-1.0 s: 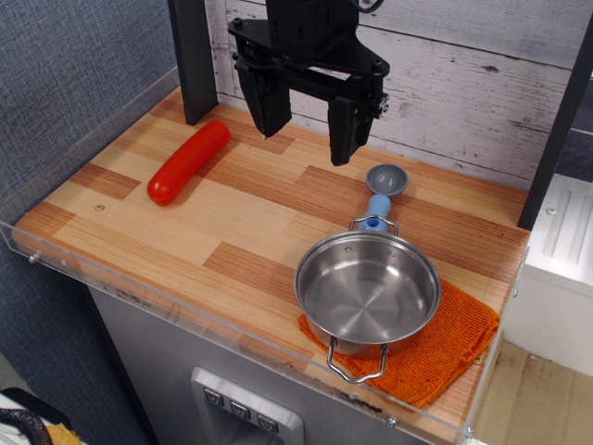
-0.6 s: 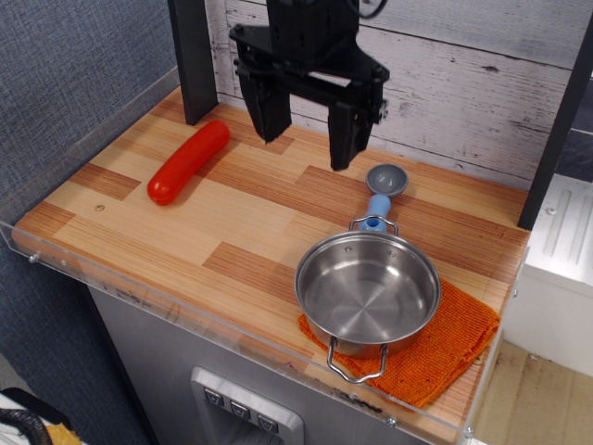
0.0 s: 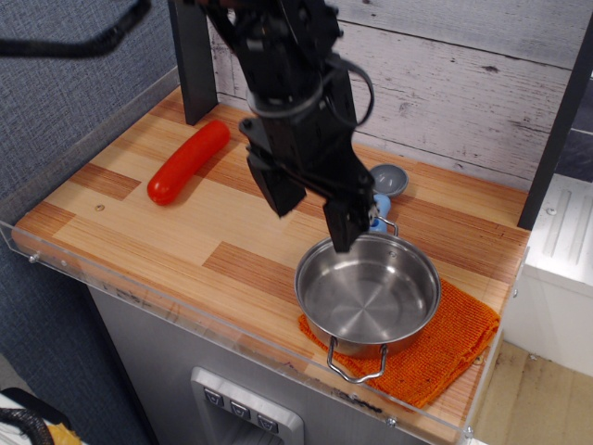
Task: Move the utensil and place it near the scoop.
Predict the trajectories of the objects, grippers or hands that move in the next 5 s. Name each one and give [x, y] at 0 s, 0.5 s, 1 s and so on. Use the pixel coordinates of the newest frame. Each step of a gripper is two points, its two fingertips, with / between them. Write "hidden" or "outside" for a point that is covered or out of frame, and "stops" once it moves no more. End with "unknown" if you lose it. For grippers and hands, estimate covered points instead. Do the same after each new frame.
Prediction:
steel pot with two handles: [368, 296] [368, 296] [368, 296] [391, 306] [392, 286] [360, 227] [329, 167] [302, 151] [278, 162] [281, 164] [284, 165]
black robot gripper: [284, 215]/[342, 251] [286, 251]/[343, 284] [296, 273]/[351, 303] [323, 283]/[350, 301] [323, 270]/[336, 279] [294, 218]/[306, 226] [265, 166]/[277, 174] [242, 152]/[254, 160] [222, 163]/[234, 171] [221, 162]/[243, 169] [219, 161]/[251, 167]

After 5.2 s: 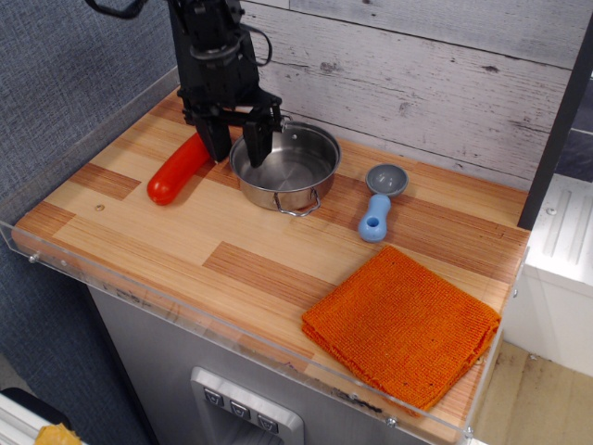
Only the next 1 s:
black robot gripper: [219, 160]/[255, 167] [253, 136]/[302, 150] [288, 111]/[348, 133]

